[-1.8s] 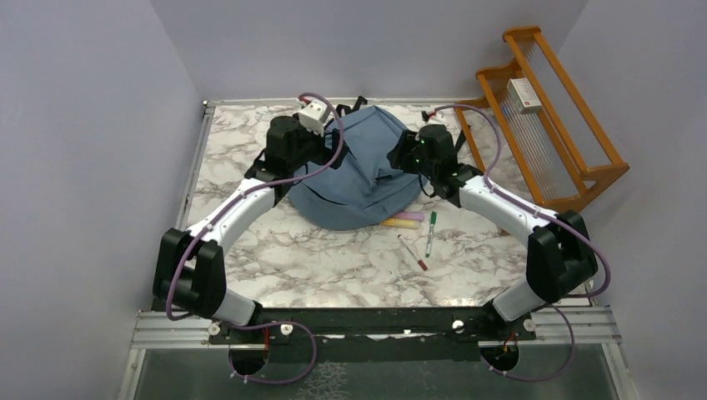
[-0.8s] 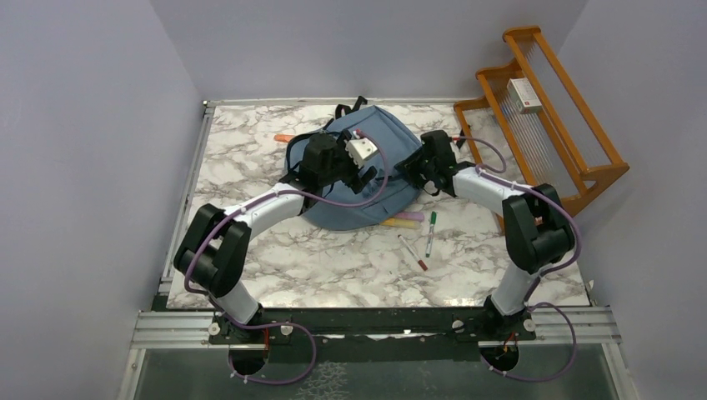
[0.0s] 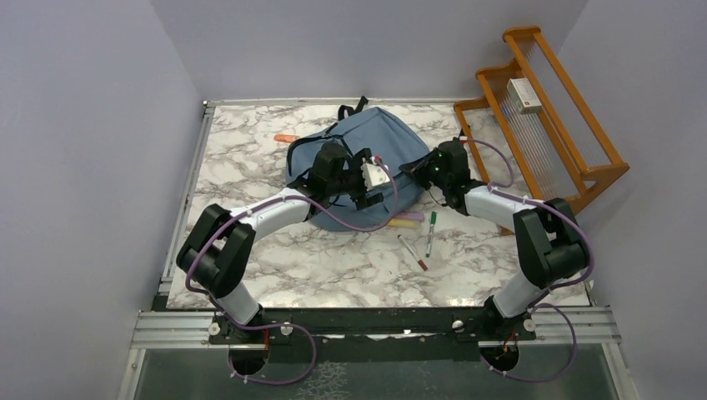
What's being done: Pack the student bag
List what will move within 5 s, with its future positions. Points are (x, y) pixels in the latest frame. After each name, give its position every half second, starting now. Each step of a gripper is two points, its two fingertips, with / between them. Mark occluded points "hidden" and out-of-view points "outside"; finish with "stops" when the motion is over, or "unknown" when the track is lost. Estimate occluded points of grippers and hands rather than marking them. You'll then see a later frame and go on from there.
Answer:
robot's left gripper: (376, 167)/(384, 196) (384, 176)/(387, 192) (386, 178)/(386, 178) (379, 168)/(379, 168) (367, 157)/(367, 157) (348, 134)/(348, 134) (341, 127)/(341, 127) (317, 109)/(328, 114) (271, 108)/(285, 102) (267, 138)/(283, 126) (273, 144)/(289, 130)
robot's right gripper: (402, 166)/(402, 166) (402, 164)/(402, 164) (403, 165)/(403, 165) (404, 167)/(404, 167) (405, 169)/(405, 169) (408, 171)/(408, 171) (408, 173)/(408, 173) (407, 174)/(411, 175) stops

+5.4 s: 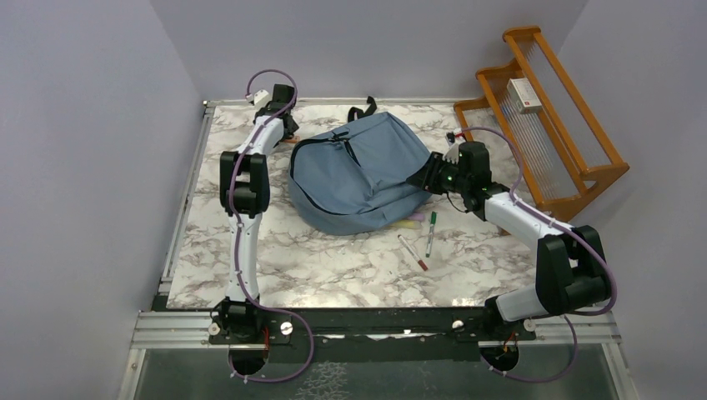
orange highlighter: (288, 139) (281, 146) (264, 151) (267, 133) (293, 159) (292, 159) (292, 160) (293, 160) (295, 158) (340, 160) (357, 169)
robot's left gripper: (274, 142)/(285, 133) (270, 140)/(273, 139) (260, 145)/(263, 144) (264, 121)/(268, 120) (293, 145)/(296, 144) (291, 143)/(294, 142) (291, 144)/(294, 143) (292, 145)/(294, 144) (294, 144)/(297, 144) (339, 146)/(341, 145) (355, 159)/(357, 157)
robot's right gripper: (408, 179)/(413, 181) (408, 181)/(413, 182) (406, 179)/(415, 182) (408, 161)/(420, 161) (365, 154)/(379, 147) (355, 175)/(371, 161) (357, 173)/(370, 162) (366, 163)/(366, 163) (364, 155)/(364, 155) (365, 143)/(365, 143) (365, 142)/(365, 142)

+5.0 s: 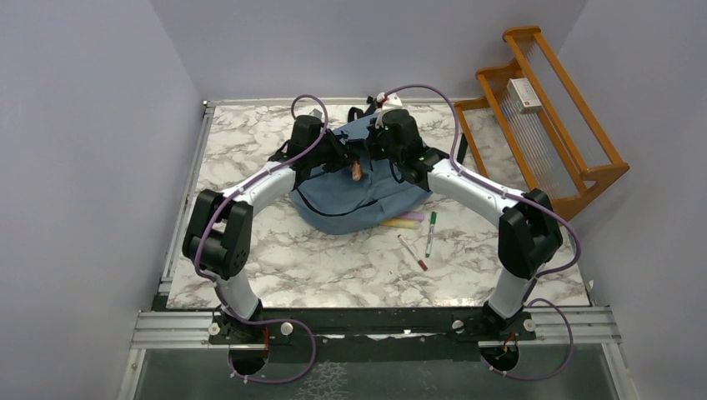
blue backpack: (359, 173) (359, 173) (359, 173) (359, 173) (359, 174) (359, 174) (353, 169) (348, 162) stops
orange highlighter: (357, 169) (363, 157) (368, 161) (368, 161) (367, 160) (366, 159) (358, 151) (350, 146) stops
robot's left gripper: (355, 159)/(357, 157) (361, 146)/(363, 144) (359, 151)/(367, 143) (338, 144)/(349, 139) (281, 176)/(301, 169) (282, 184)/(294, 180) (283, 158)/(283, 158) (279, 161)/(290, 158) (330, 163)/(344, 168) (383, 210)/(386, 232) (418, 224)/(407, 243)
robot's right gripper: (365, 142)/(365, 142) (363, 144)/(363, 144) (364, 145)/(364, 145) (364, 145)/(364, 145) (364, 146)/(364, 146) (363, 144)/(363, 144) (356, 120)/(356, 120) (355, 128)/(355, 128) (360, 134)/(360, 134) (363, 137)/(363, 137) (365, 140)/(365, 140)

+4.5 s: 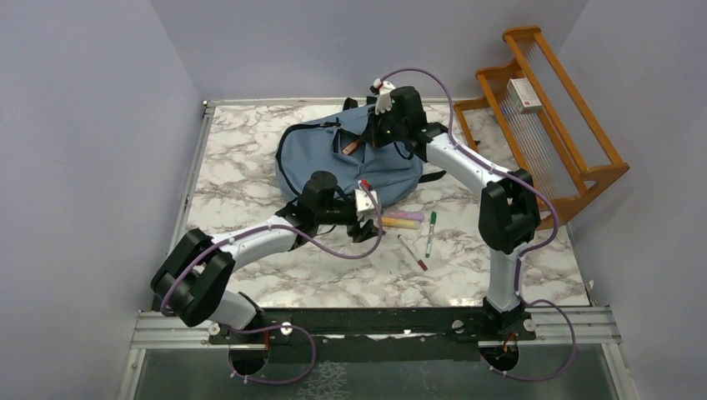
white marker with red cap: (412, 252) (412, 252) (412, 252) (412, 252) (413, 254) (415, 246) (382, 227) (354, 192) (347, 167) (347, 162) (354, 161)
robot's left gripper: (383, 210)/(386, 231) (417, 223)/(407, 242) (419, 246)/(406, 261) (418, 247)/(407, 261) (414, 256)/(413, 258) (415, 254)/(415, 254) (384, 232)/(384, 232) (355, 193)/(355, 193) (351, 153)/(351, 153) (349, 161)/(349, 161) (355, 158)/(355, 158)

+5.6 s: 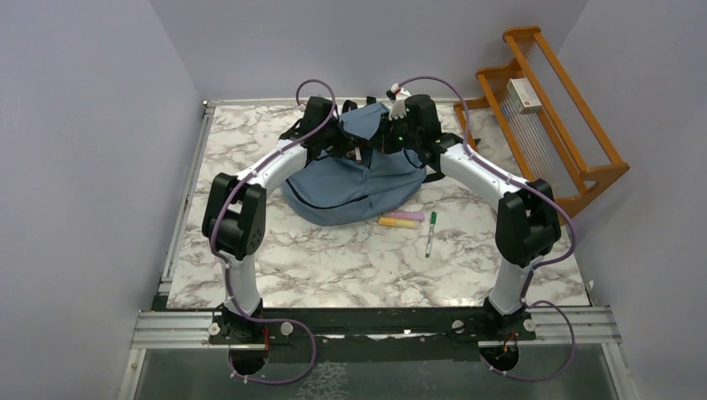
robot's left gripper: (357, 145)/(357, 145) (361, 149)/(371, 141) (338, 143)/(353, 139) (356, 180)/(367, 190) (392, 203)/(392, 226) (399, 208)/(395, 230) (402, 208)/(397, 228) (403, 213)/(399, 229) (407, 218)/(403, 234) (406, 219)/(403, 233) (402, 223)/(400, 236)

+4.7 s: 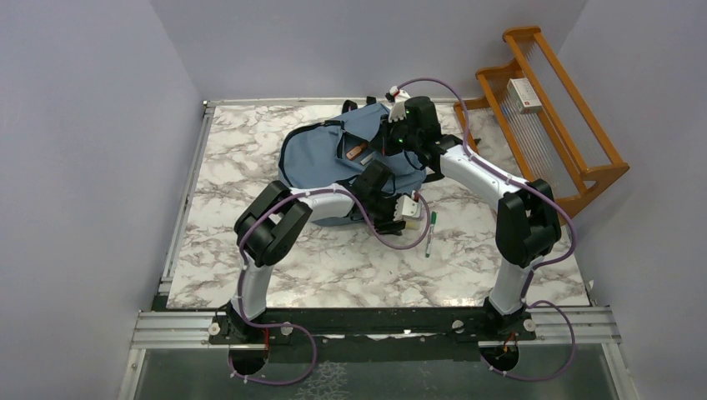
orange highlighter: (355, 151) (355, 151) (355, 151) (355, 153) (357, 156) (360, 158) hidden hidden hidden hidden (369, 159)
yellow highlighter: (399, 223) (399, 224) (400, 227) (399, 228) (381, 209) (344, 184) (350, 176) (363, 172) (368, 170) (373, 167) (376, 164)
robot's left gripper: (404, 220)/(402, 234) (402, 224)/(401, 236) (404, 227)/(403, 234) (404, 240)/(404, 244) (388, 213)/(390, 217) (336, 168)/(340, 168) (356, 173)/(359, 171) (368, 159)/(370, 158) (374, 154)/(382, 149) (367, 155)/(381, 149) (344, 162)/(361, 162)

